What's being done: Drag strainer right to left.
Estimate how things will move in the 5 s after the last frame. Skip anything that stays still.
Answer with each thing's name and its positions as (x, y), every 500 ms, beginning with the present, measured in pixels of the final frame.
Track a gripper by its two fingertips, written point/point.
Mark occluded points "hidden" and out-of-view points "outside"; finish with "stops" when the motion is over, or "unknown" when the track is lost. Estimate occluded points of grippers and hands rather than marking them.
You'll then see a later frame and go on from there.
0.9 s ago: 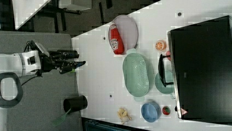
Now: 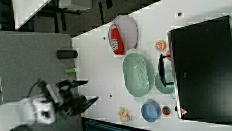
green oval strainer: (136, 75) (136, 75) (136, 75) (135, 74) (133, 75) (127, 76) (122, 77) (117, 77) (112, 78) (106, 78) (100, 79)
black robot gripper: (88, 81)/(99, 97) (111, 74)/(118, 90) (130, 69)/(134, 84) (134, 69)/(137, 83) (133, 70)/(136, 83) (128, 71)/(130, 84) (123, 72)/(124, 85) (117, 73)/(118, 85) (111, 73)/(112, 85) (106, 73)/(107, 85) (100, 74)/(101, 86)

